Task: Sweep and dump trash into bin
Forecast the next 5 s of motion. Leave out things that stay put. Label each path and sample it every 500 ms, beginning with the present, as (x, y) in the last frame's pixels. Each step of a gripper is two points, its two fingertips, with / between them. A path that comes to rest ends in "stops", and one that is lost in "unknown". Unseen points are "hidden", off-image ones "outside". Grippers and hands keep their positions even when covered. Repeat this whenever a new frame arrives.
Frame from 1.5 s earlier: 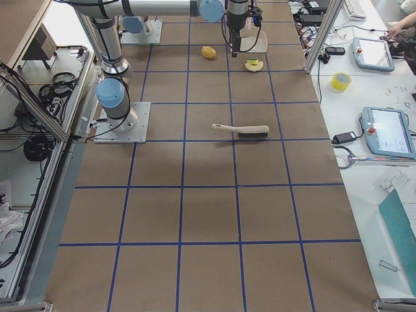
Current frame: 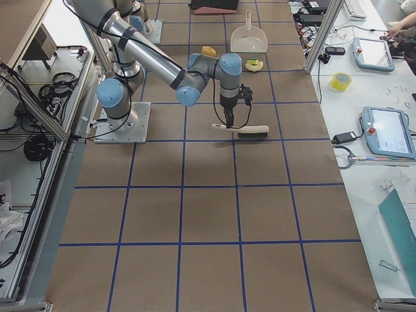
beige hand brush with black bristles: (245, 131) (245, 131) (245, 131) (245, 130) (246, 130) (250, 120) (256, 102) (255, 86) (253, 71) (251, 69) (249, 65)
robot's left gripper: outside outside/(223, 4) (237, 7)/(229, 15) (245, 14)/(232, 16) (252, 17)/(239, 18) (253, 20)/(240, 22) (252, 21)/(240, 22) (249, 23)/(244, 24) stops
robot's right gripper: (226, 114)/(228, 128) (222, 121)/(223, 133) (223, 123)/(224, 134) (223, 128)/(223, 135) (223, 129)/(224, 134) (228, 124)/(228, 129) (233, 93)/(233, 97) (232, 68)/(232, 72) (231, 66)/(231, 70) (231, 66)/(231, 70) (229, 62)/(229, 65)

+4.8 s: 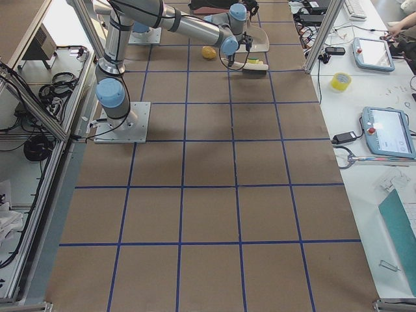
beige hand brush with black bristles: (250, 68) (248, 60) (246, 52) (242, 47) (228, 50) (214, 54) (206, 56) (204, 56) (202, 55) (203, 51) (205, 45)
beige dustpan: (251, 37) (251, 37) (250, 38) (248, 37) (241, 32) (233, 27) (225, 27) (217, 31) (210, 35) stops
orange-brown bread roll: (209, 52) (209, 52) (209, 52) (209, 52) (209, 52) (209, 52) (209, 52) (209, 52) (209, 51) (211, 47) (214, 41)
yellow-green sponge: (253, 61) (253, 53) (253, 46) (252, 39) (244, 34) (237, 30) (229, 29) (221, 33) (214, 37) (211, 37) (210, 36)
pale yellow curved food scrap: (255, 64) (254, 57) (253, 49) (251, 43) (243, 38) (236, 34) (228, 34) (220, 38) (212, 42) (209, 41) (209, 39)
robot's left gripper: (249, 23)/(245, 23) (249, 23)/(245, 24) (249, 23)/(245, 24) (249, 23)/(245, 24) (248, 19)/(243, 19) (237, 13)/(233, 14) (221, 14)/(216, 13) (212, 19)/(208, 18) (212, 20)/(207, 20) stops
robot's right gripper: (230, 63)/(230, 67) (229, 54)/(228, 57) (225, 43)/(225, 46) (225, 41)/(224, 44) (213, 43)/(212, 46) (194, 46)/(192, 49) (183, 46)/(182, 49) (183, 50)/(182, 53) (183, 49)/(182, 53) (183, 44)/(182, 48) (187, 36)/(185, 39)

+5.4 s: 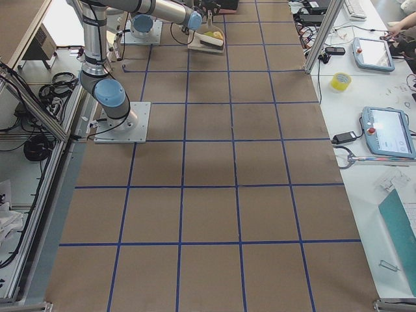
beige hand brush with black bristles: (207, 40) (218, 48) (228, 57) (249, 77) (259, 102) (261, 126) (258, 128) (256, 130) (253, 131) (250, 131) (249, 131)
beige dustpan: (207, 37) (211, 35) (216, 33) (223, 20) hidden hidden hidden hidden hidden hidden hidden
orange-brown bread roll: (217, 36) (222, 34) (227, 32) (234, 18) hidden hidden hidden hidden hidden hidden hidden
yellow-green sponge: (209, 35) hidden hidden (228, 17) hidden hidden hidden hidden hidden hidden hidden
pale yellow curved food scrap: (209, 38) (213, 37) (218, 37) hidden hidden hidden hidden hidden hidden hidden hidden
robot's left gripper: (212, 22)/(208, 22) (213, 23)/(208, 22) (216, 22)/(211, 22) (225, 13)/(220, 14) outside outside outside outside outside outside outside
robot's right gripper: (189, 32)/(188, 35) (195, 38)/(194, 41) (207, 49)/(206, 52) (227, 70)/(226, 73) (240, 101)/(240, 105) (238, 121)/(238, 126) (232, 127)/(232, 131) (232, 128)/(232, 132) (232, 128)/(232, 133) (232, 126)/(233, 134) (231, 124)/(231, 133)

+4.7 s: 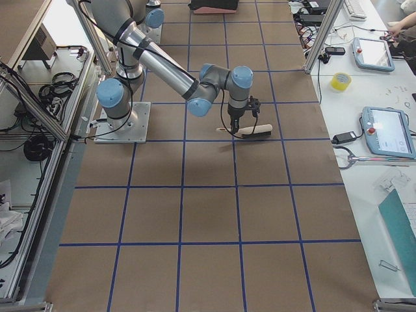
beige dustpan: hidden hidden hidden hidden (258, 17) (255, 25) (252, 33) (250, 37) stops
robot's left gripper: outside outside outside outside (260, 5)/(255, 6) (253, 19)/(248, 19) (252, 24)/(247, 24) (250, 26)/(246, 26) (254, 22)/(242, 23) (248, 11)/(234, 13) outside/(214, 0)
robot's right gripper: (233, 125)/(233, 134) (230, 124)/(230, 133) (229, 123)/(228, 132) (231, 120)/(229, 131) (239, 108)/(238, 119) (244, 74)/(243, 85) (236, 50)/(235, 62) (232, 49)/(232, 62) stops

